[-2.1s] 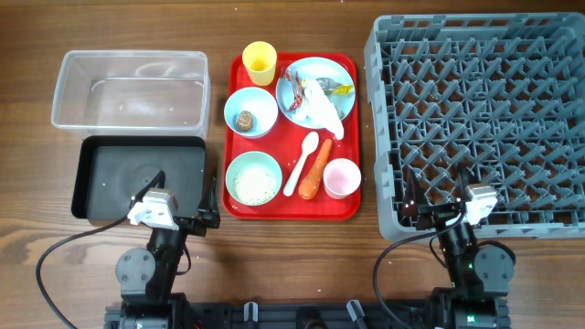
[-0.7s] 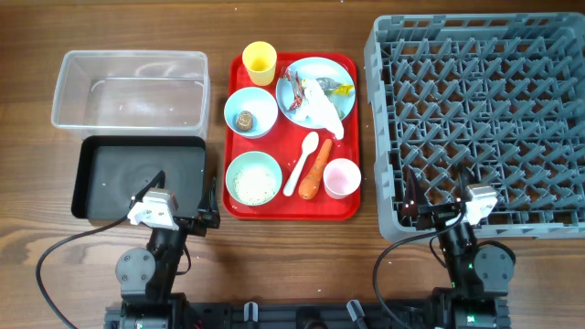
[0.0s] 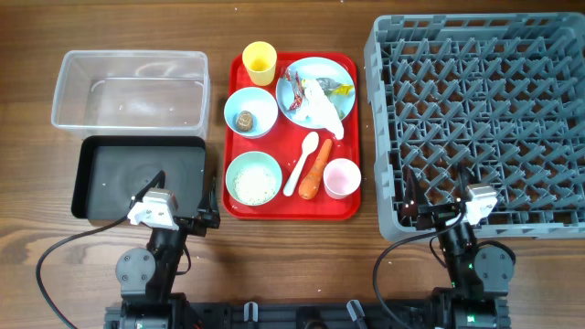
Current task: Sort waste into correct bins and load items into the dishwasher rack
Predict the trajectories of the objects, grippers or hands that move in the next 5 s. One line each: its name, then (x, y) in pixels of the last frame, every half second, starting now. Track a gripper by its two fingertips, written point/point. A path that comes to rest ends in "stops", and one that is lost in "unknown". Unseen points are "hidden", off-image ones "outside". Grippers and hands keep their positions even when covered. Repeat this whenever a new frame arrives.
robot's left gripper: (163, 172)/(210, 177) (161, 166)/(209, 174) (163, 112)/(214, 120) (247, 129)/(269, 129) (271, 151)/(277, 150) (269, 161)/(276, 159) (267, 169)/(276, 166) (268, 182)/(277, 180) (269, 188)/(274, 187) (268, 184)/(276, 185) (271, 184)/(271, 184)

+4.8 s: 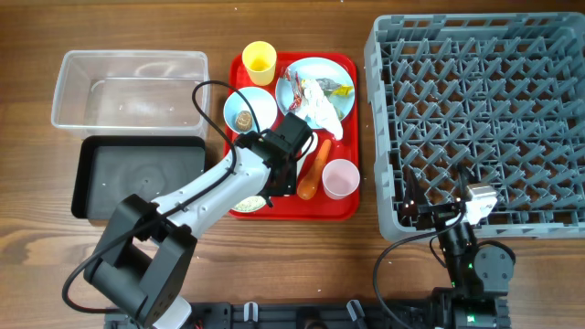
green bowl: (247, 185) (246, 176) (181, 171) (115, 165) (120, 164) (129, 158) (127, 157) (122, 158) (120, 158) (121, 158) (135, 158)
white rice: (248, 193) (247, 185) (178, 179) (110, 173) (115, 171) (125, 181) (128, 186) (128, 190) stops
robot's left gripper: (271, 184)/(273, 184) (271, 175)/(271, 175) (248, 153)/(248, 153) (128, 142)/(128, 141) (126, 143)/(126, 143) (123, 150)/(123, 150) (116, 153)/(116, 153) (110, 153)/(110, 153) (109, 153)/(109, 153) (110, 154)/(110, 154) (128, 138)/(128, 138)

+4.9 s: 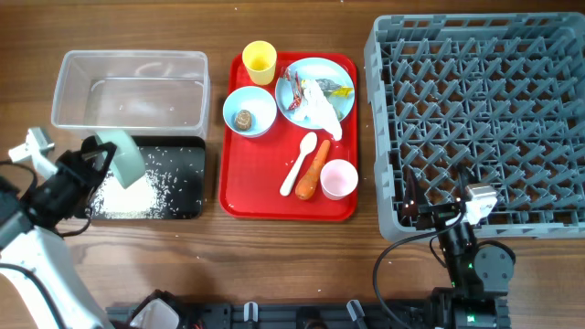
green bowl: (122, 157) (190, 163) (245, 167) stops
robot's left gripper: (113, 147)/(113, 147) (238, 136)/(238, 136) (266, 156)/(266, 156) (261, 153)/(281, 153) (295, 150)/(313, 155) (305, 166)/(322, 172) (300, 167)/(318, 175) (297, 169)/(316, 178) (294, 175)/(314, 185) (297, 177)/(311, 184) (298, 166)/(310, 172)

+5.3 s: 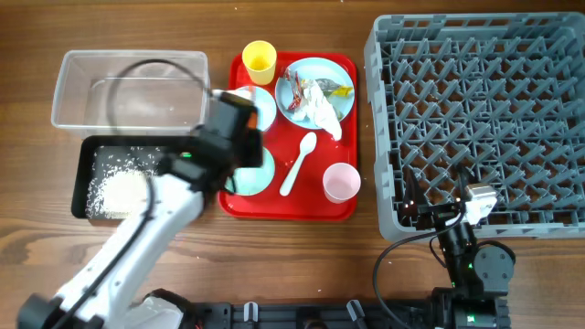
orange carrot: (251, 115) (110, 164) (129, 182) stops
robot's left gripper: (244, 140)/(257, 140) (110, 173)/(118, 162) (132, 196)/(138, 184) (148, 134)/(169, 115) (231, 93)/(256, 85) (238, 112)/(261, 106) (238, 114)/(263, 108) (233, 111)/(260, 108) (240, 113)/(256, 111) (231, 113)/(258, 110) (236, 116)/(260, 113)

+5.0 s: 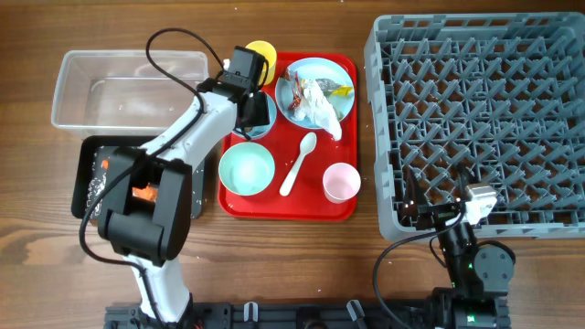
round brown food scrap: hidden hidden (217, 146) (177, 173) (175, 191) (176, 194) hidden hidden hidden hidden hidden
robot's left gripper: (236, 116)/(260, 113) (243, 114)/(255, 112) (215, 123)/(229, 121) (161, 169)/(175, 164) (160, 178)/(177, 170) (219, 131)/(233, 126) (301, 44)/(317, 42) (318, 87)/(339, 86) (311, 87)/(332, 86) (317, 88)/(321, 88) (318, 80)/(318, 80)

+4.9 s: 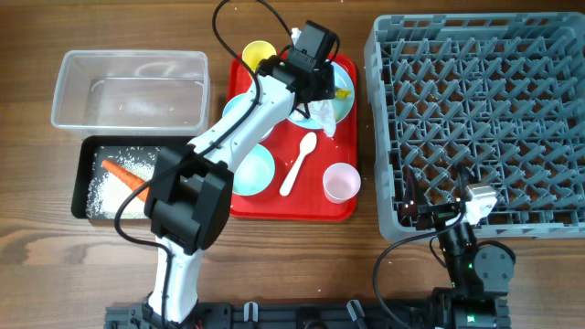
crumpled white napkin: (319, 109) (294, 97) (213, 102) (131, 107) (121, 112) (111, 117) (105, 120) stops
robot's left gripper: (318, 83)/(318, 83) (284, 63)/(284, 63) (124, 71)/(125, 71) (103, 90)/(106, 88) (85, 94)/(106, 73) (243, 51)/(270, 44) (305, 95)/(330, 96) (294, 107)/(316, 108) (297, 110)/(314, 111) (300, 112)/(309, 112) (302, 99)/(307, 99)

